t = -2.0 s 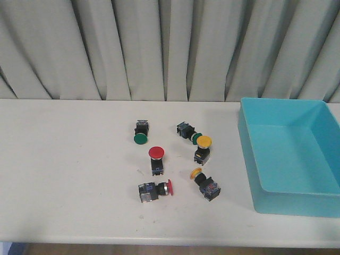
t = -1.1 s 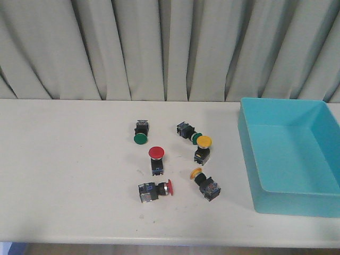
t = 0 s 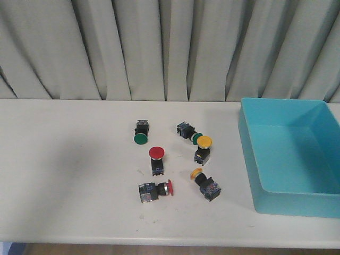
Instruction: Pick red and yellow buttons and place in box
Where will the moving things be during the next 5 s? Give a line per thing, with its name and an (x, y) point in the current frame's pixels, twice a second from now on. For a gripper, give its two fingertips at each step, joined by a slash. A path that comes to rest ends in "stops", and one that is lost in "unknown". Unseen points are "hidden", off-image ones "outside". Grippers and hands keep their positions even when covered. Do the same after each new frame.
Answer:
red push button: (157, 161) (157, 161) (157, 161) (157, 161) (157, 161) (157, 161) (157, 159) (158, 148) (174, 114) (203, 139) (206, 142)
robot's left gripper: outside (14, 76)/(36, 78) (38, 89)/(66, 91) (132, 94)/(154, 99) (155, 131)/(175, 139) (153, 148)/(172, 156) (154, 156)/(169, 161) (156, 145)/(168, 149) (169, 105)/(183, 108) (202, 123)/(214, 129) (208, 132)/(218, 139)
robot's right gripper: outside (302, 79)/(334, 75) (295, 99)/(334, 93) (284, 110)/(318, 107) (277, 117)/(309, 115) (277, 118)/(309, 117) (277, 119)/(308, 118) (277, 120)/(308, 119) (217, 150)/(241, 129) (196, 161)/(218, 136) (200, 154)/(213, 140)

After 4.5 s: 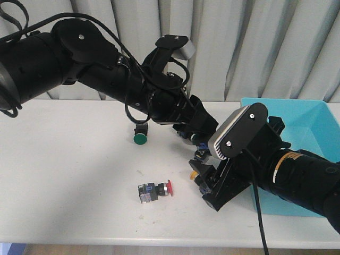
red push button: (203, 139) (206, 142) (210, 144) (224, 134) (276, 102) (287, 129) (274, 143) (262, 158) (259, 160) stops
robot's left gripper: (202, 123)/(214, 129) (208, 132)/(218, 139) (207, 131)/(218, 137) (205, 122)/(221, 131) (155, 57)/(167, 65) (134, 61)/(134, 61) (132, 67)/(132, 67) (148, 45)/(151, 46) (164, 60)/(188, 65) (193, 104)/(215, 111) (197, 130)/(217, 137)
robot's right gripper: (196, 161)/(218, 136) (200, 154)/(213, 140) (200, 155)/(213, 140) (206, 154)/(219, 140) (278, 96)/(297, 92) (275, 144)/(290, 143) (263, 160)/(277, 160) (256, 145)/(277, 143) (276, 99)/(303, 96) (281, 97)/(309, 94) (281, 96)/(309, 93)

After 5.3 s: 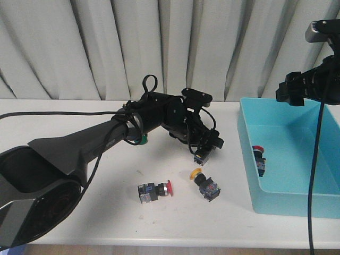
yellow push button: (202, 150) (202, 150) (200, 130) (200, 118) (206, 115) (216, 116) (220, 115) (224, 114) (245, 108) (294, 101) (316, 130)
robot's left gripper: (197, 139)/(215, 147) (200, 144)/(211, 149) (197, 123)/(210, 127) (185, 98)/(198, 101) (199, 107)/(212, 109) (213, 108)/(227, 109) (215, 108)/(229, 109) (219, 111)/(238, 113) (207, 97)/(228, 105) (142, 69)/(144, 70) (125, 64)/(125, 64)
robot's right gripper: (281, 96)/(309, 93) (281, 96)/(309, 93) (260, 123)/(284, 115) (207, 143)/(226, 126) (205, 135)/(224, 118) (204, 133)/(223, 117) (206, 130)/(217, 120) (206, 131)/(217, 121) (225, 117)/(238, 110) (278, 103)/(296, 100) (314, 133)/(331, 134)

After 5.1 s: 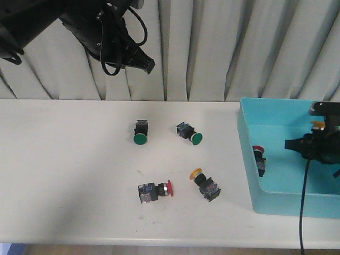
yellow push button: (318, 139) (300, 157) (297, 161) (294, 163) stops
robot's left gripper: (125, 64)/(125, 64) (124, 65)/(124, 65) (124, 66)/(124, 66) (124, 66)/(124, 66) (124, 66)/(124, 66) (123, 67)/(123, 67) (119, 62)/(119, 62) (55, 106)/(55, 106) outside outside outside
robot's right gripper: (303, 146)/(318, 147) (289, 167)/(302, 168) (284, 150)/(307, 151) (326, 52)/outside outside stops

